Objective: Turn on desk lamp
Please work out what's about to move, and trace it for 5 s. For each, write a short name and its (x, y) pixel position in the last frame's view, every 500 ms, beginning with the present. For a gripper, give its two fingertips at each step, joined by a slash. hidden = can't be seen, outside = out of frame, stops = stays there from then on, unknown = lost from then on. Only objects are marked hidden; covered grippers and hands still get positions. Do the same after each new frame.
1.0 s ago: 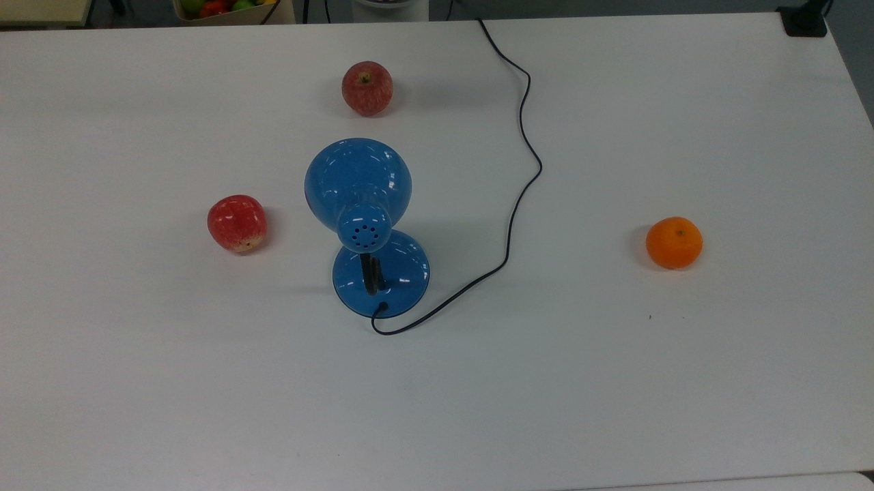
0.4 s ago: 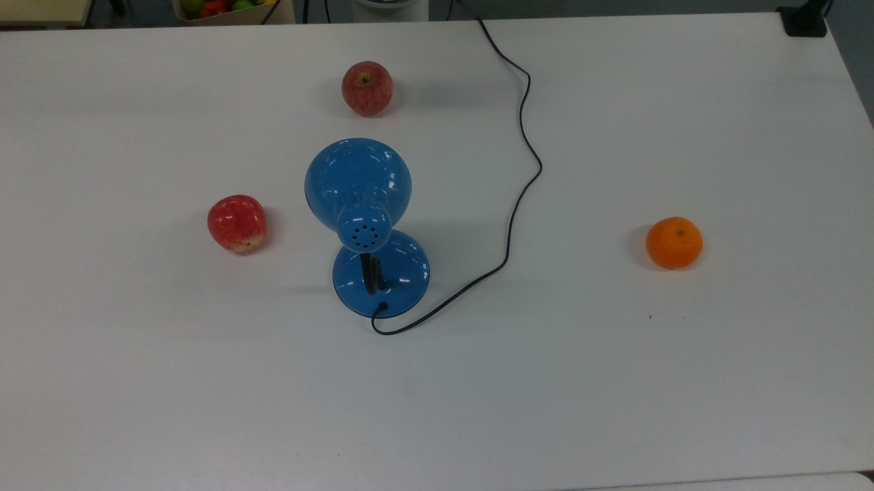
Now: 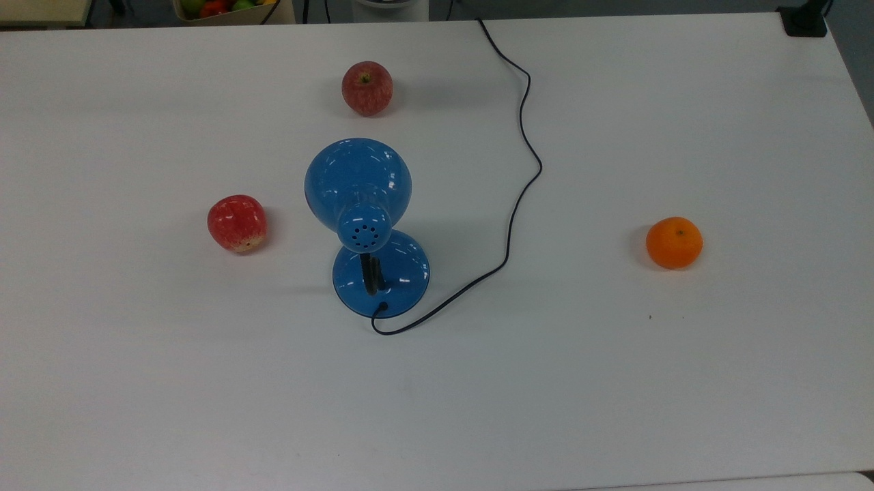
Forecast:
black robot gripper: outside (359, 8)/(365, 8) (344, 24)/(351, 24) (343, 60)/(350, 60) (356, 115)/(362, 115) (366, 161)/(372, 161) (375, 197)/(380, 197) (378, 221)/(384, 221) (376, 234)/(382, 234) (376, 241)/(381, 241) (375, 244)/(380, 244)

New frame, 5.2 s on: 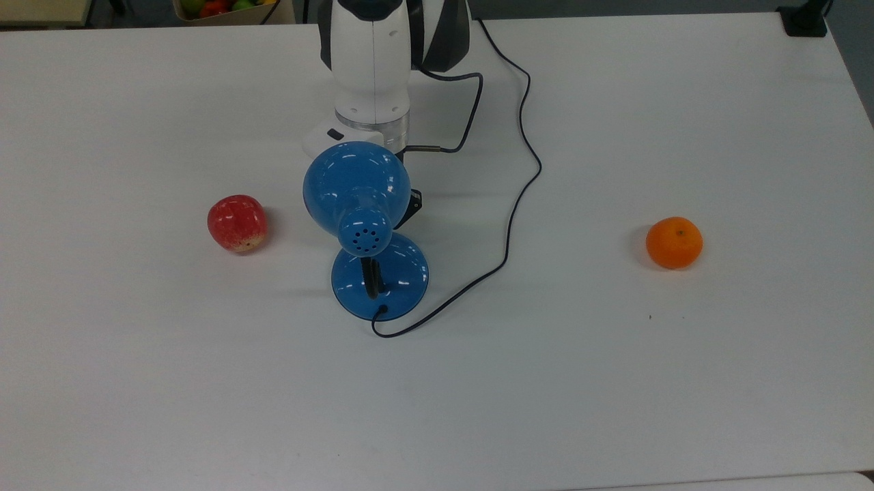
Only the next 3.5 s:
black robot gripper: (374, 245)/(380, 245) (374, 248)/(380, 248) (369, 243)/(375, 243) (358, 203)/(363, 203) (341, 119)/(348, 119) (334, 37)/(341, 37) outside outside

